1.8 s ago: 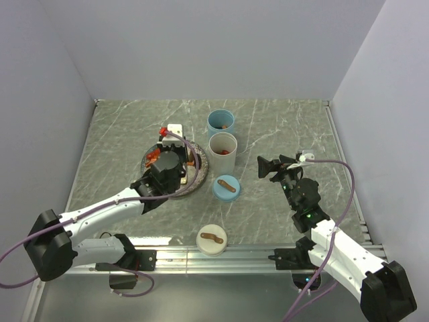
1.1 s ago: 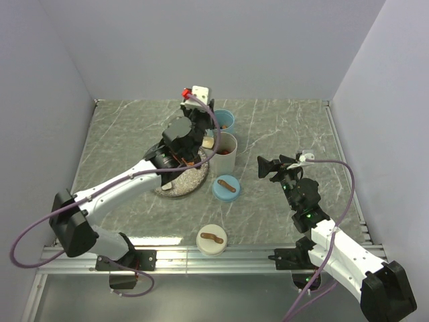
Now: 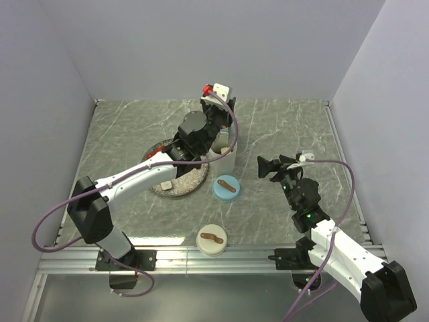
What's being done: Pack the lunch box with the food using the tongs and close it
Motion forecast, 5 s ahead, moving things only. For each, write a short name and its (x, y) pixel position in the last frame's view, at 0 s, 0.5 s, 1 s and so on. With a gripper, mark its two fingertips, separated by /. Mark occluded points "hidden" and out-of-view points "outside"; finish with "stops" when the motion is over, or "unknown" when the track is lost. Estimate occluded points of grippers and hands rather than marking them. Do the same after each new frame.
metal tongs: (224, 123) (185, 123) (162, 161) (160, 167) (160, 167) (160, 166) (164, 157) (187, 127) (210, 118) (219, 118) (209, 118)
white food cube: (166, 184) (166, 184) (166, 184) (166, 184) hidden hidden hidden (190, 149) (210, 141) (223, 145) (228, 151)
robot's left gripper: (225, 94)/(235, 98) (176, 101)/(186, 102) (150, 137)/(159, 136) (146, 146)/(156, 144) (146, 148)/(156, 146) (150, 147)/(157, 146) (153, 139)/(160, 138) (186, 104)/(193, 105) (214, 93)/(221, 95) (224, 94)/(235, 98) (211, 93)/(220, 95)

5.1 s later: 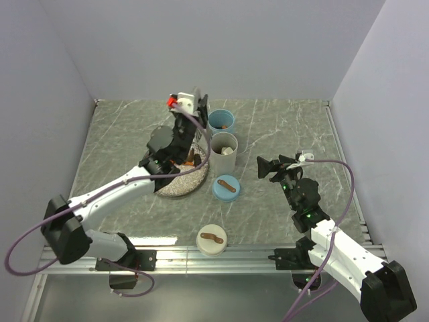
metal tongs: (200, 117) (180, 126) (176, 131) (176, 133) (181, 119) (188, 100) (211, 93) (220, 92) (211, 98) (180, 117) (187, 138)
orange-red food piece: hidden (175, 156) (175, 156) (175, 156) (182, 141) (191, 123) (212, 118) (222, 124) stops
robot's left gripper: (198, 92)/(207, 94) (168, 101)/(177, 102) (171, 112)/(180, 114) (174, 112)/(181, 113) (172, 110)/(178, 111) (183, 81)/(190, 82) (214, 67)/(221, 69) (224, 70)/(232, 73) (210, 78)/(218, 81) (173, 99)/(182, 100) (184, 122)/(192, 122)

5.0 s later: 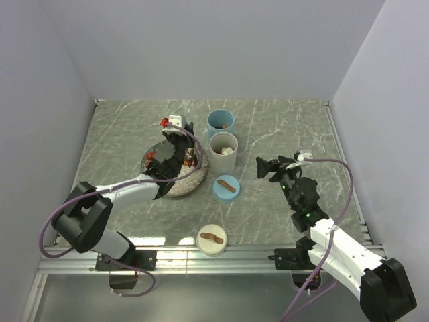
metal tongs: (188, 140) (192, 139) (193, 139) (197, 121) (208, 117) (218, 118) (201, 123) (188, 128) (187, 131) (188, 133) (189, 111)
dark brown sea cucumber: (197, 161) (197, 161) (198, 161) (205, 142) (211, 142) (216, 147) stops
olive-brown food piece: (190, 156) (190, 156) (190, 156) (190, 156) (190, 156) (190, 156) (190, 156) (190, 156) (190, 156) (190, 156) (194, 133)
robot's left gripper: (184, 121)/(192, 122) (188, 120)/(195, 121) (190, 119)/(196, 120) (186, 101)/(193, 102) (212, 92)/(218, 94) (218, 94)/(229, 98) (190, 99)/(199, 100) (179, 111)/(189, 112) (180, 116)/(189, 116) (185, 118)/(190, 118) (186, 99)/(191, 99)

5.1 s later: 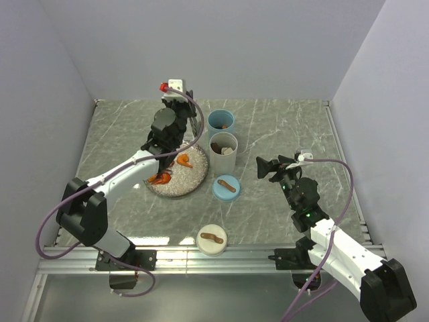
metal tongs: (190, 107) (200, 101) (210, 95) (205, 106) (189, 129) (182, 139) (181, 138) (180, 137) (179, 135) (179, 133) (181, 127)
olive-brown food piece: (194, 129) (205, 127) (215, 125) (220, 125) stops
robot's left gripper: (186, 90)/(192, 91) (205, 69)/(210, 70) (213, 76)/(220, 78) (198, 84)/(205, 86) (175, 115)/(183, 115) (174, 121)/(184, 121) (174, 122)/(184, 122) (174, 121)/(183, 121) (173, 118)/(181, 118) (175, 117)/(181, 118) (178, 108)/(183, 108)

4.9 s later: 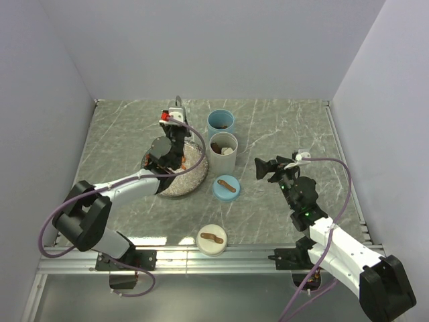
metal tongs: (181, 126) (180, 131) (179, 135) (180, 137) (181, 137) (185, 133) (198, 121) (214, 114) (223, 116) (207, 122) (164, 147)
orange chicken drumstick: (181, 162) (181, 162) (181, 162) (182, 162) (183, 161) (188, 158) (201, 146) (213, 141) (219, 146) (220, 152) (220, 152)
robot's left gripper: (179, 108)/(184, 108) (178, 115)/(186, 116) (174, 116)/(183, 116) (174, 119)/(183, 119) (177, 120)/(185, 120) (177, 119)/(184, 119) (195, 101)/(203, 103) (216, 89)/(224, 91) (222, 94)/(233, 98) (198, 102)/(207, 104) (156, 135)/(165, 135)

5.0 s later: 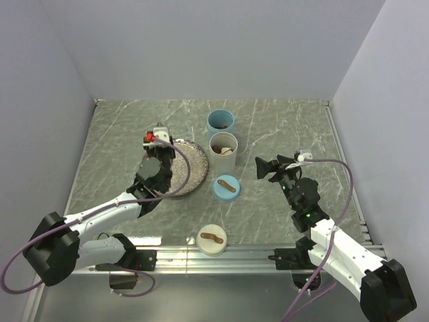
metal tongs: (163, 148) (152, 158) (145, 154) (148, 152) (148, 152) (147, 152) (144, 152) (145, 153) (150, 152) (153, 146) (184, 119)
golden-brown food strip: hidden hidden (154, 174) (154, 174) hidden hidden hidden hidden hidden hidden (190, 141)
robot's left gripper: (157, 132)/(166, 132) (145, 145)/(154, 144) (135, 139)/(145, 137) (142, 137)/(151, 135) (143, 135)/(151, 134) (139, 137)/(145, 135) (135, 135)/(141, 133) (135, 139)/(144, 136) (142, 138)/(148, 137) (144, 132)/(150, 132) (184, 100)/(191, 101)

